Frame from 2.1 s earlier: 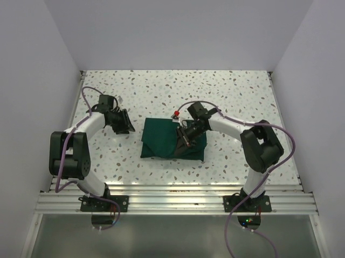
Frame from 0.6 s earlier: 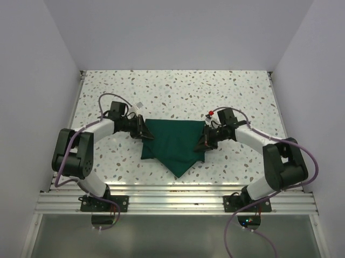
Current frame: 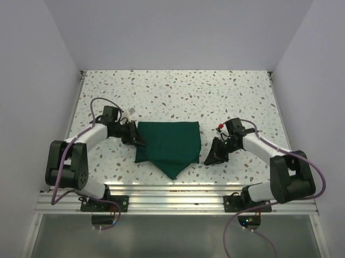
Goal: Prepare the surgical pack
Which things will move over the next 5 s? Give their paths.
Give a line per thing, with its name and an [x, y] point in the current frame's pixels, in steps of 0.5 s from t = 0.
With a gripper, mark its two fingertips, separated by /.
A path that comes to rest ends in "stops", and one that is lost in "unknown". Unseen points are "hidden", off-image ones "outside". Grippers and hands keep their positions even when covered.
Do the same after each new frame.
green folded surgical drape: [168, 146] [168, 146] [164, 133] [160, 125] [160, 126] [160, 126] [159, 126] [159, 125] [159, 125] stops
robot's left gripper: [144, 143]/[145, 143] [134, 136]/[137, 136] [132, 135]/[138, 135] [153, 131]/[161, 134] [165, 135]/[172, 140] [161, 135]/[167, 139] [164, 138]/[164, 138] [163, 135]/[163, 135] [163, 135]/[163, 135] [163, 132]/[163, 132] [164, 131]/[164, 131]
robot's right gripper: [204, 163]/[205, 164] [195, 170]/[196, 171] [187, 141]/[187, 142] [192, 118]/[202, 128] [199, 128]/[211, 137] [199, 133]/[211, 141] [188, 134]/[200, 141] [180, 127]/[186, 133] [173, 128]/[174, 130] [163, 128]/[163, 128] [167, 129]/[167, 129]

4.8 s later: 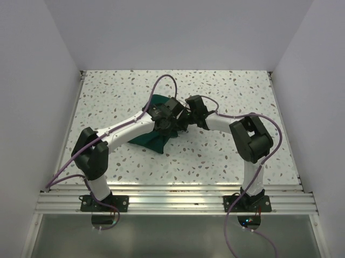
green folded surgical drape: [156, 124] [156, 124] [156, 124] [157, 125] [158, 125] [159, 126] [159, 127] [159, 127] [160, 127] [161, 126] [167, 117]
robot's left gripper: [164, 131]/[164, 131] [165, 131]/[165, 131] [167, 130]/[167, 130] [168, 132]/[168, 132] [169, 133]/[169, 133] [170, 135]/[170, 135] [170, 134]/[176, 137] [167, 134]/[167, 134] [171, 146]/[171, 146] [169, 150]/[169, 150] [169, 145]/[169, 145]
robot's right gripper: [165, 128]/[165, 128] [169, 132]/[169, 132] [162, 126]/[162, 126] [168, 127]/[168, 127] [170, 122]/[170, 122] [176, 113]/[177, 113] [189, 119]/[190, 120] [175, 109]/[176, 109] [177, 115]/[177, 115] [179, 115]/[180, 115] [184, 113]/[185, 113]

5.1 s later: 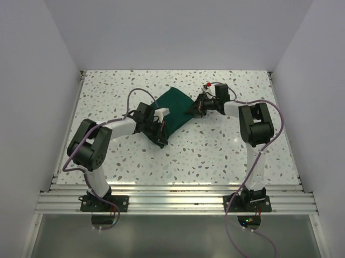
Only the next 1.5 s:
robot's left gripper: [167, 143]/[167, 143] [155, 140]/[155, 140] [152, 134]/[154, 134] [148, 130]/[149, 130]
robot's right gripper: [185, 113]/[185, 113] [187, 116]/[187, 117] [167, 112]/[167, 113] [165, 123]/[165, 123]

